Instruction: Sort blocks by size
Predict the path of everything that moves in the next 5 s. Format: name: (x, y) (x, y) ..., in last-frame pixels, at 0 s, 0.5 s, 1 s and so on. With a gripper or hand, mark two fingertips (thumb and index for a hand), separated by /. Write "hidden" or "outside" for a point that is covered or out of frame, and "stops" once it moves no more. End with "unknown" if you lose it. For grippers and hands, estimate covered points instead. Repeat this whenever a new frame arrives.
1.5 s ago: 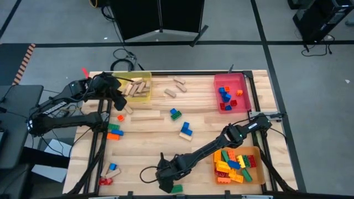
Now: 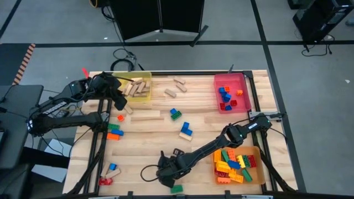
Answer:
robot's right gripper: (170, 172)/(172, 166) (181, 165)/(184, 160) (212, 168)/(218, 165) (233, 169)/(239, 167) (242, 168)/(250, 165) (237, 160)/(245, 154) (213, 125)/(219, 117) (180, 115)/(184, 106) (172, 112)/(176, 103) (177, 120)/(178, 111) (178, 121)/(178, 114)

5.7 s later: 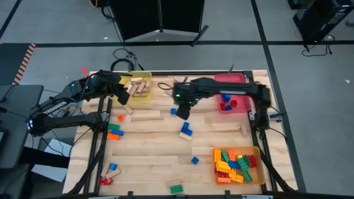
dark green brick: hidden hidden (229, 148) (228, 158) hidden hidden (231, 155) stops
wooden block: (170, 93) (170, 93) (170, 93) (170, 93) (170, 93) (170, 93) (170, 93) (170, 93) (170, 93) (162, 78) (154, 63)
human hand: outside outside outside outside outside outside (157, 196)/(154, 187) (157, 197)/(160, 190) (157, 197)/(161, 190) (143, 196)/(144, 188) (130, 194)/(126, 187)
robot's left gripper: (125, 86)/(128, 89) (125, 86)/(128, 89) (125, 86)/(128, 89) (127, 87)/(130, 90) (132, 83)/(137, 87) (146, 77)/(152, 83) (170, 76)/(170, 85) (169, 90)/(166, 97) (171, 91)/(169, 97) (170, 93)/(170, 94) (156, 68)/(156, 69)
robot's right gripper: (182, 109)/(184, 105) (211, 124)/(216, 121) (233, 157)/(237, 154) (233, 166)/(239, 161) (232, 168)/(241, 161) (228, 166)/(238, 161) (226, 165)/(236, 162) (224, 163)/(235, 160) (223, 162)/(233, 160) stops

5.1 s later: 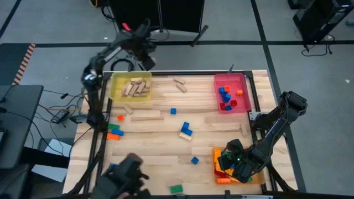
wooden block: (153, 60) hidden (137, 80) stops
long blue brick: (117, 132) (117, 132) (117, 132) (117, 132) (117, 132) (117, 132) (117, 132) (117, 132) (123, 131) (136, 129) (150, 127)
robot's left gripper: (150, 65)/(151, 66) (132, 79)/(135, 82) (127, 80)/(132, 84) (119, 86)/(125, 90) (117, 106)/(122, 110) (123, 116)/(127, 121) (124, 123)/(125, 130) (123, 126)/(123, 134) (119, 129)/(118, 136) (120, 131)/(120, 134) (144, 128)/(145, 131)
robot's right gripper: (223, 160)/(232, 157) (222, 158)/(231, 155) (222, 158)/(231, 155) (222, 158)/(231, 154) (221, 157)/(229, 152) (221, 158)/(229, 151) (217, 155)/(225, 151) (213, 151)/(222, 148) (212, 150)/(221, 147) (212, 150)/(220, 147) (210, 150)/(217, 144)

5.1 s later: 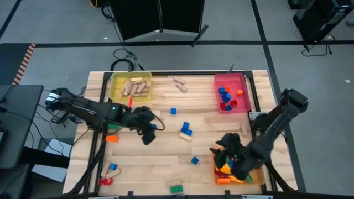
long blue brick: (153, 127) (185, 135) (200, 142) (206, 145) (211, 144) (218, 146) hidden (249, 173) (251, 174) stops
robot's left gripper: (152, 127)/(154, 130) (189, 130)/(190, 134) (205, 139)/(206, 143) (208, 140)/(209, 144) (207, 139)/(208, 145) (205, 133)/(207, 140) (194, 138)/(196, 145) (179, 154)/(180, 161) (168, 165)/(169, 172) (173, 183)/(170, 190) (176, 184)/(172, 191)
robot's right gripper: (210, 149)/(216, 142) (207, 153)/(210, 144) (203, 154)/(205, 144) (197, 152)/(197, 144) (195, 149)/(196, 144) (211, 150)/(212, 146) (244, 162)/(246, 159) (254, 175)/(256, 172) (250, 179)/(255, 171) stops

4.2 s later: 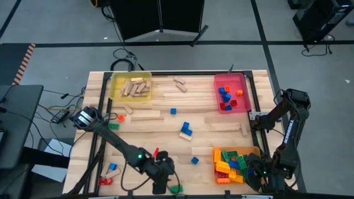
green brick: (176, 189) (177, 186) (178, 182) (178, 179) (180, 170) hidden hidden (180, 165) (182, 161) (188, 150) (194, 140)
wooden block: (174, 183) hidden hidden hidden hidden hidden hidden hidden hidden hidden (166, 164)
robot's left gripper: (171, 172)/(171, 179) (172, 184)/(169, 191) (177, 184)/(174, 191) (178, 175)/(176, 182) (182, 163)/(181, 170) (183, 164)/(185, 171) (186, 159)/(188, 170) (179, 160)/(182, 170) (179, 162)/(180, 168) (178, 156)/(180, 161) (192, 137)/(194, 143)
robot's right gripper: (250, 179)/(255, 171) (250, 180)/(255, 172) (251, 180)/(255, 173) (250, 180)/(255, 173) (251, 180)/(255, 173) (251, 180)/(255, 173) (251, 179)/(254, 173) (251, 179)/(254, 173) (250, 179)/(254, 173) (253, 177)/(256, 171) (230, 150)/(232, 144)

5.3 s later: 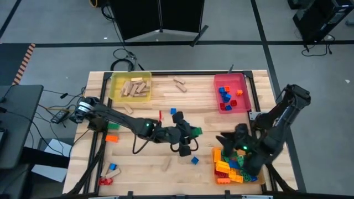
green brick: (196, 132) (191, 123) (190, 116) (188, 111) (188, 108) (190, 108) (192, 108) (201, 117) (222, 139) (243, 162) (244, 168)
robot's left gripper: (196, 130)/(198, 136) (191, 118)/(192, 125) (190, 113)/(191, 119) (187, 106)/(188, 112) (187, 104)/(188, 110) (190, 105)/(191, 111) (191, 106)/(193, 113) (186, 101)/(189, 111) (184, 115)/(187, 125) (181, 124)/(185, 134) (172, 131)/(177, 140)
robot's right gripper: (217, 137)/(222, 134) (204, 132)/(208, 127) (192, 122)/(196, 116) (190, 113)/(194, 109) (190, 108)/(195, 105) (189, 112)/(192, 108) (189, 112)/(190, 110) (200, 107)/(201, 105) (224, 137)/(226, 135) (252, 173)/(254, 170) (255, 177)/(260, 171)

